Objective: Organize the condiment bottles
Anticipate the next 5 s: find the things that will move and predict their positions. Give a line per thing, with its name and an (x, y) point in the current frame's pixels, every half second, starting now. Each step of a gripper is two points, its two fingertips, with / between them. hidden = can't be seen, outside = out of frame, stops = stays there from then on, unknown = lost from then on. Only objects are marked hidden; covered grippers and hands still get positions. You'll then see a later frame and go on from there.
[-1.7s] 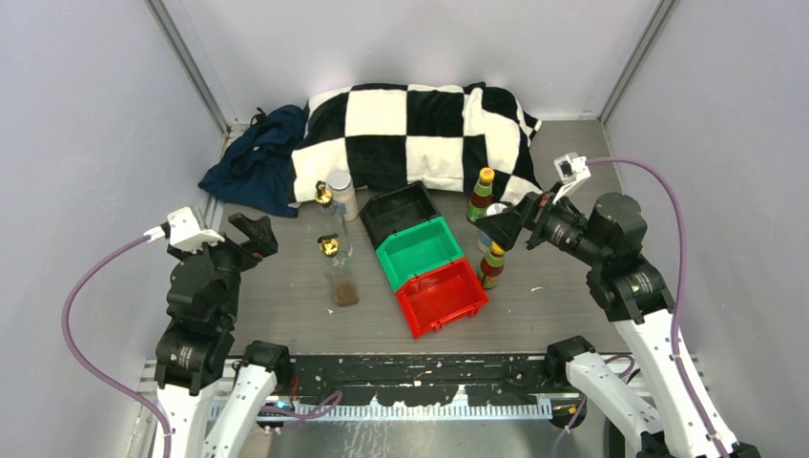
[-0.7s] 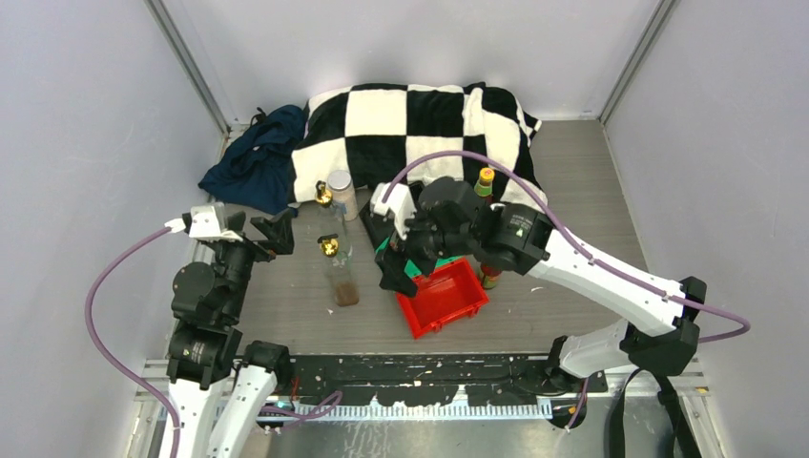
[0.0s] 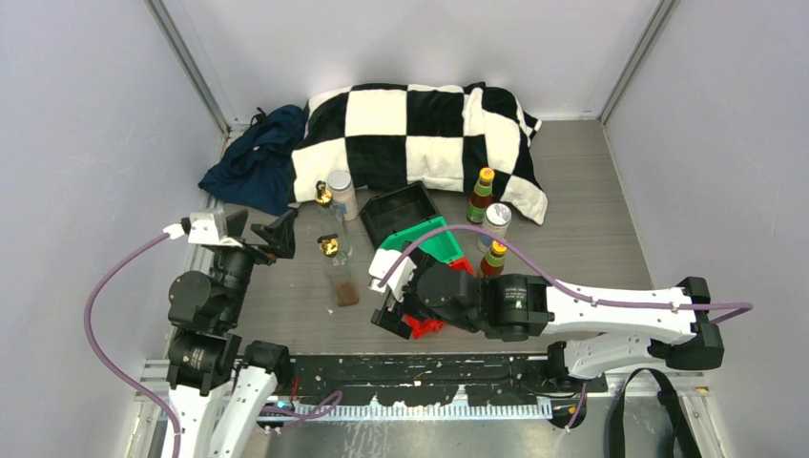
robot's left gripper: (247, 208)/(291, 209) (235, 213)/(278, 209) (222, 218)/(263, 207) stops
robot's right gripper: (379, 309)/(398, 265) (368, 295)/(393, 255) (343, 288)/(371, 249) (324, 286)/(352, 246) (322, 261)/(350, 224) (316, 263)/(341, 226) (313, 260)/(340, 224) (314, 260)/(341, 227) (314, 263)/(340, 231) (315, 263)/(338, 233) (314, 265)/(336, 237)

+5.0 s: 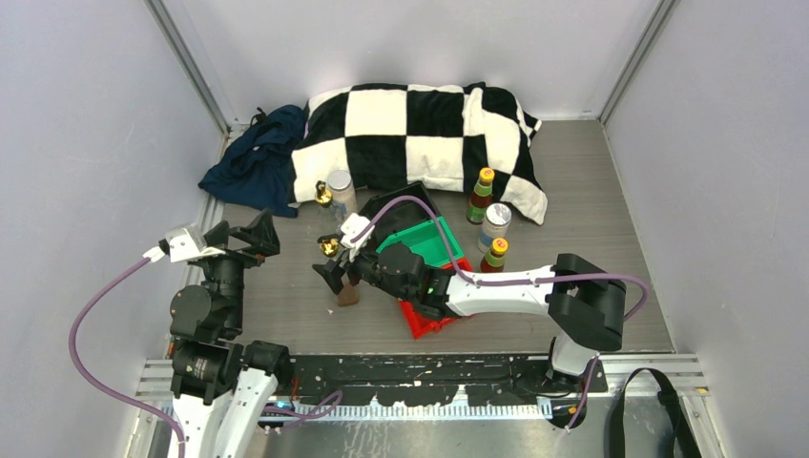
glass bottle with brown sauce: (340, 275) (341, 275) (341, 274) (341, 274) (342, 277) (345, 281) (346, 277) (360, 252) (381, 222) (395, 198) (401, 181)
robot's right gripper: (314, 265)/(336, 237) (312, 255)/(334, 232) (318, 253)/(333, 238) (320, 251)/(331, 239) (318, 257)/(328, 245) (319, 265)/(327, 251) (320, 261)/(328, 247) (331, 236)/(340, 222) (363, 197)/(373, 184) (375, 167)/(383, 154) (386, 149)/(393, 138)

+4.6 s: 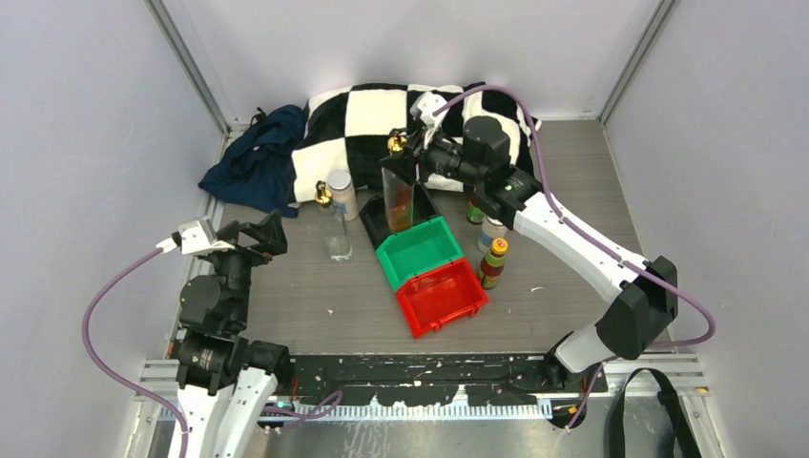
glass bottle with brown sauce: (398, 191) (402, 177) (403, 172) (408, 168) (411, 172) (413, 174) (415, 178) (415, 181) stops
robot's right gripper: (381, 161)/(389, 149) (386, 144)/(393, 134) (389, 142)/(395, 132) (393, 140)/(399, 130) (396, 145)/(403, 136) (397, 147)/(405, 138) (398, 150)/(406, 141) (398, 150)/(406, 141) (399, 154)/(407, 146) (401, 160)/(408, 151) (397, 159)/(412, 144)

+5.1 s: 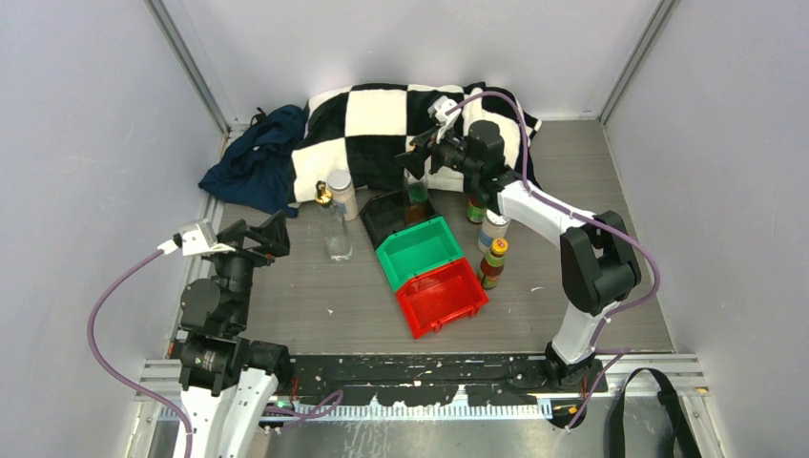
robot's right gripper: (396, 158)/(413, 140) (396, 157)/(414, 137) (395, 157)/(417, 137) (385, 166)/(413, 148) (396, 164)/(425, 153) (409, 159)/(424, 156) (408, 159)/(424, 155) (418, 154)/(432, 149) (412, 159)/(428, 151) (405, 167)/(435, 152) (404, 159)/(436, 143)

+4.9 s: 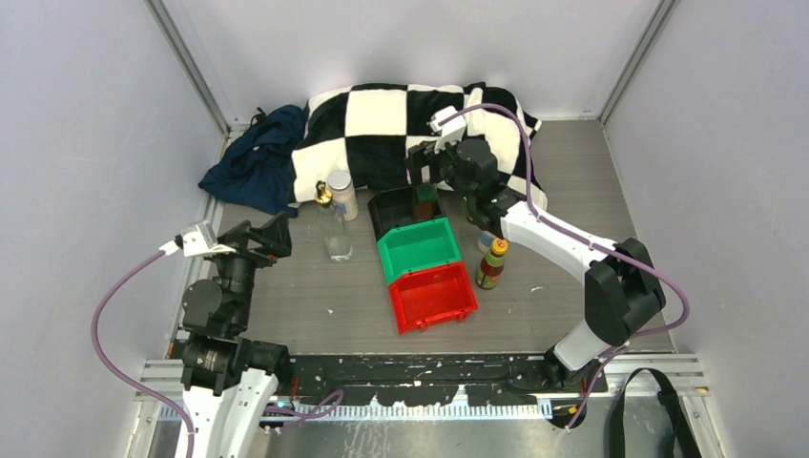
robot's left gripper: (249, 219)/(283, 210) (250, 218)/(284, 209) (246, 215)/(282, 208) (267, 218)/(302, 214) (268, 218)/(304, 215) (219, 215)/(260, 204) (201, 217)/(244, 206) (214, 218)/(255, 207) (218, 218)/(259, 208) stops
robot's right gripper: (405, 160)/(436, 144) (408, 151)/(443, 133) (416, 207)/(437, 196) (411, 253)/(434, 240) (403, 254)/(431, 238) (378, 263)/(404, 239) (331, 261)/(354, 231) (311, 227)/(341, 203) (304, 206)/(337, 188) (313, 193)/(332, 185) (311, 192)/(326, 184)

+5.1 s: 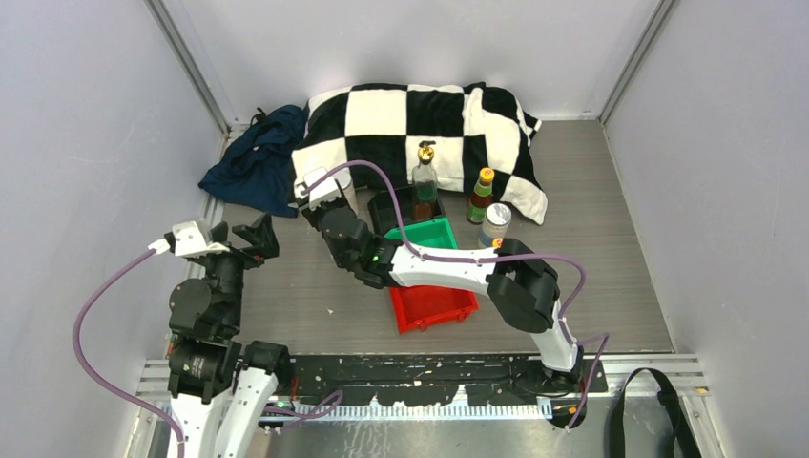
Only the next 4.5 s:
clear glass bottle with gold spout: (329, 228) (329, 228) (338, 218) (349, 208) (364, 192) (380, 176) (387, 176) (394, 179) (397, 184) (397, 186)
robot's right gripper: (309, 192)/(324, 185) (309, 196)/(324, 187) (309, 199)/(324, 189) (311, 186)/(326, 176) (347, 147)/(364, 138) (366, 131)/(382, 123) (374, 131)/(390, 124) (382, 139)/(397, 132) (383, 144)/(398, 137) (385, 146)/(399, 139)

